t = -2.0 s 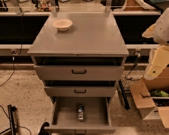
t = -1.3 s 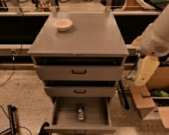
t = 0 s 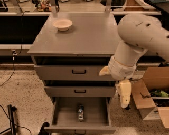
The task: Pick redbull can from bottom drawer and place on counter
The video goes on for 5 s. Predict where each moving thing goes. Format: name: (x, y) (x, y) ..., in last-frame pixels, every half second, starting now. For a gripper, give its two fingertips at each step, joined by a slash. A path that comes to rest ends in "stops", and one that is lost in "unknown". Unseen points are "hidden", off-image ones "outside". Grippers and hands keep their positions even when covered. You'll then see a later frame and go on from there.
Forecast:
robot gripper: (100, 75)/(124, 107) (95, 79)/(127, 110) (92, 79)/(125, 110) (88, 83)/(119, 112) (83, 87)/(112, 114) (79, 90)/(107, 116) (77, 91)/(103, 115) (71, 99)/(97, 119) (71, 99)/(96, 118) (70, 98)/(94, 117) (66, 97)/(90, 113)

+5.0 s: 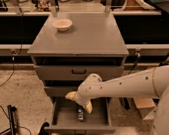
robot gripper: (66, 97)/(90, 113) (68, 98)/(92, 112) (76, 101)/(98, 113) (81, 107)/(104, 117) (83, 108)/(107, 118) (83, 107)/(105, 116) (82, 105)/(104, 115) (81, 105)/(103, 115) (80, 109)/(101, 118) (78, 111)/(99, 120) (77, 112)/(97, 119)

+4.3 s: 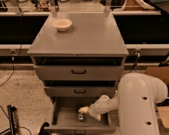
robot gripper: (79, 111)/(99, 121) (77, 112)/(97, 120) (76, 112)/(96, 119) (74, 112)/(94, 118) (74, 112)/(93, 116) (73, 111)/(93, 116) (73, 112)/(91, 117) (75, 114)/(89, 117) (77, 115)/(87, 118) (78, 116)/(87, 118) (79, 116)/(87, 118)

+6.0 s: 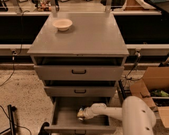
blue and silver Red Bull can: (82, 113) (81, 112) (82, 112) (82, 112) (82, 110) (81, 110) (81, 112) (84, 105) (88, 93) (94, 75) (98, 61)
robot gripper: (78, 116)/(85, 118) (78, 114)/(83, 117) (79, 115)/(83, 117) (79, 115)/(82, 117) (78, 114)/(82, 115) (78, 114)/(82, 115) (79, 118)/(83, 118) (82, 112)/(86, 113) (85, 99)/(90, 101) (89, 80)/(99, 83) (92, 65)/(104, 70)

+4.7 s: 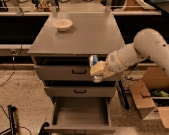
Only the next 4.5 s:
blue and silver Red Bull can: (96, 69) (99, 57) (100, 52) (100, 49) (100, 46) (100, 42) (99, 40) (98, 41) (97, 44) (97, 44)
robot gripper: (91, 73)/(102, 77) (93, 60)/(104, 66) (94, 54)/(105, 60) (95, 52)/(106, 58) (95, 49)/(106, 54) (94, 45)/(106, 49) (93, 43)/(105, 47) (92, 42)/(106, 48) (87, 39)/(108, 49) (87, 34)/(114, 49)

